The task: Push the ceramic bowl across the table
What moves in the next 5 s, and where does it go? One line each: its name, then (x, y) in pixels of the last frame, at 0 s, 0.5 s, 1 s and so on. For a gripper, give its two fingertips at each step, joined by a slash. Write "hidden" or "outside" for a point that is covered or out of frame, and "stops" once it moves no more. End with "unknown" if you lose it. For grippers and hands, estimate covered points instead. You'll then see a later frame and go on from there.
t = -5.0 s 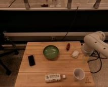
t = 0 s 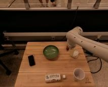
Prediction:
green ceramic bowl: (51, 52) (51, 52) (51, 52) (51, 52) (51, 52) (51, 52) (51, 52) (51, 52) (51, 52) (49, 53) (47, 53)
robot's right gripper: (71, 55)/(67, 45) (69, 55)/(66, 45) (68, 55)/(64, 45) (67, 54)/(64, 45) (64, 51)/(63, 47) (62, 49)/(61, 49) (61, 49)/(60, 49) (60, 50)/(59, 49) (59, 50)/(58, 50) (57, 51)/(57, 50) (55, 51)/(55, 51)

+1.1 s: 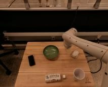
green ceramic bowl: (51, 52) (51, 52) (51, 52) (51, 52) (51, 52) (51, 52) (50, 53) (48, 53) (47, 53) (45, 54) (44, 54)
robot's right gripper: (67, 55)/(64, 45) (67, 53)/(64, 46) (63, 50)/(62, 48) (61, 49)/(61, 49) (60, 49)/(60, 49) (59, 50)/(59, 49) (58, 50)/(58, 50) (57, 51)/(56, 50) (55, 51)/(55, 51) (53, 52)/(53, 51) (52, 52)/(51, 51)

